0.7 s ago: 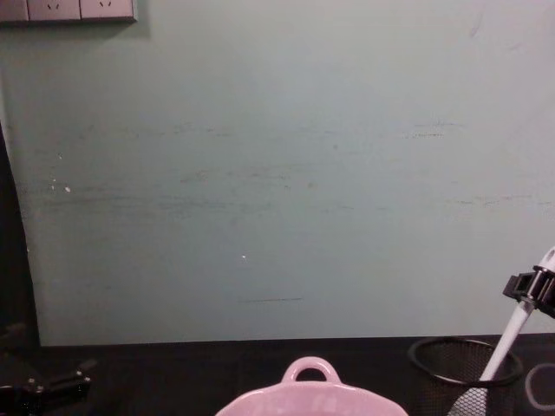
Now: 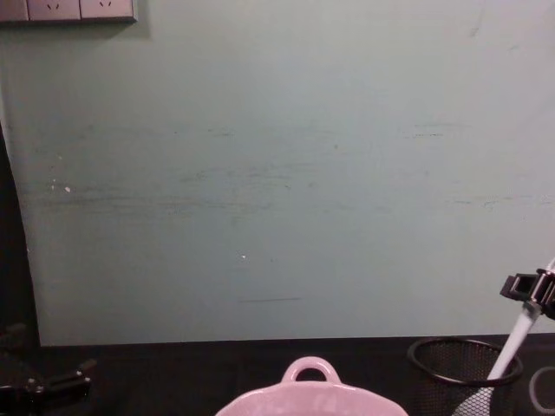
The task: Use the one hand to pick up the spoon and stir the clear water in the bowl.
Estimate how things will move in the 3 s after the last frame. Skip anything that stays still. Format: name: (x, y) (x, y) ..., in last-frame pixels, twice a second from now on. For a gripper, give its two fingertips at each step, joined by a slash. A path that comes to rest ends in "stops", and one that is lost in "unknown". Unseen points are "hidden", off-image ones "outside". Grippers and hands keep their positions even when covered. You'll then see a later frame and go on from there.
robot's right gripper: (512, 286)/(530, 295) (491, 277)/(541, 300) (501, 277)/outside outside outside outside outside

